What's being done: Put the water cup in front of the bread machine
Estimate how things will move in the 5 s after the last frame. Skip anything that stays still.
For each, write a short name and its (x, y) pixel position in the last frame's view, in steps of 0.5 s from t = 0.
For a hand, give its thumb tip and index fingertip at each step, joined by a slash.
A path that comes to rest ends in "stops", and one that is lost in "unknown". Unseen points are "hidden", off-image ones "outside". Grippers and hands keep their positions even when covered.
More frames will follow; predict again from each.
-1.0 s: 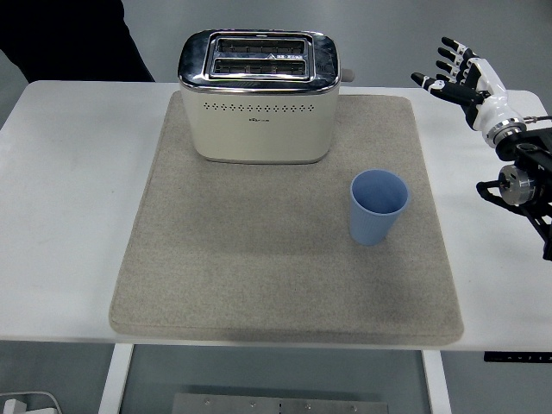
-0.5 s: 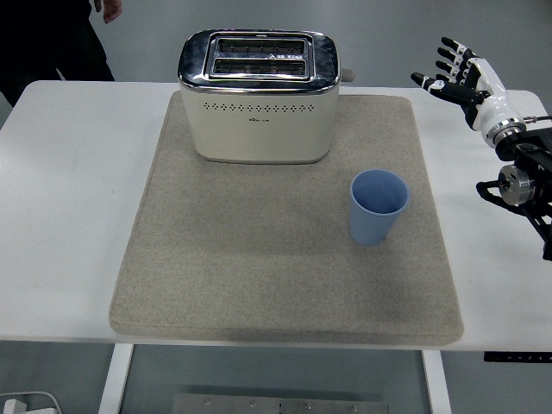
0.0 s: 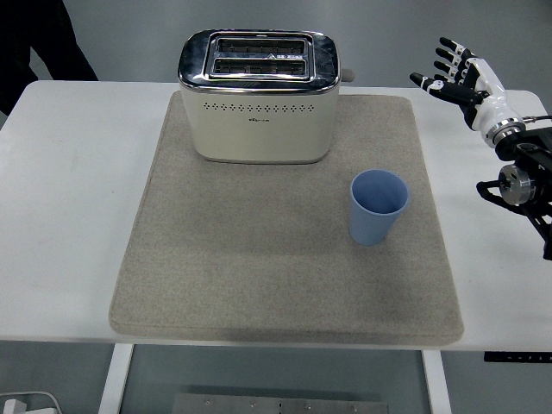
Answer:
blue plastic cup: (378, 206) (378, 206) (378, 206) (378, 206) (378, 206) (378, 206) (378, 206) (378, 206) (377, 204) (372, 204) (351, 184)
black and white robot hand: (411, 76)/(441, 40) (409, 77)/(434, 39) (426, 87)/(446, 43) (450, 147)/(464, 91) (449, 203)/(453, 144) (415, 228)/(414, 169) (397, 225)/(397, 169) (381, 230)/(382, 168) (369, 226)/(372, 167) (359, 227)/(377, 173) (338, 208)/(358, 152)

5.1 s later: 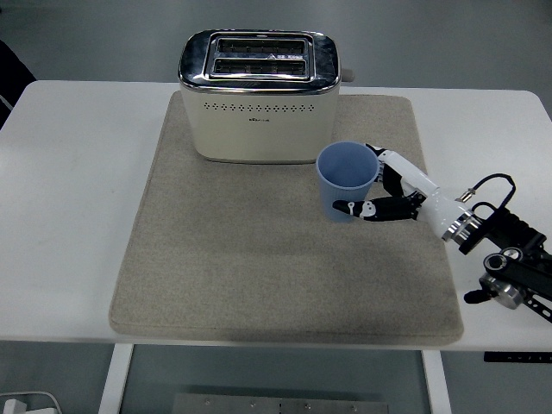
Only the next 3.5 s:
blue plastic cup: (347, 180) (275, 177) (248, 176) (252, 175) (255, 177) stops
black and white robot hand: (334, 204)/(354, 148) (265, 201)/(283, 144) (238, 199)/(256, 143) (241, 195)/(253, 139) (253, 195)/(254, 133) (283, 189)/(281, 128) (375, 153)/(381, 93) (413, 104)/(435, 58)

